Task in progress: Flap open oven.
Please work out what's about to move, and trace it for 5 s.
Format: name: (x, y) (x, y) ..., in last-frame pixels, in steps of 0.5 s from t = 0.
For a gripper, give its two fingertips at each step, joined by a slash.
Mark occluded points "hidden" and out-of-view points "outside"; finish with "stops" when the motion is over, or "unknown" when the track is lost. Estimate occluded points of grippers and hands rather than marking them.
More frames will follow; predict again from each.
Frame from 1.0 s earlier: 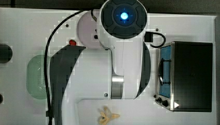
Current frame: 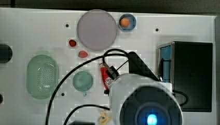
blue oven door with black handle: (165, 71) (165, 71) (165, 71) (165, 71) (165, 71) (165, 71) (165, 71) (165, 71) (161, 71) (151, 71) (146, 70)
gripper: (126, 89)/(117, 79) (131, 85)/(125, 79) (157, 80)/(150, 77) (173, 76)/(166, 74) (172, 73)/(166, 72) (171, 73)/(165, 72) (170, 72)/(165, 72) (170, 72)/(164, 72) (158, 70)/(153, 70) (141, 69)/(136, 69) (135, 72)/(130, 72)

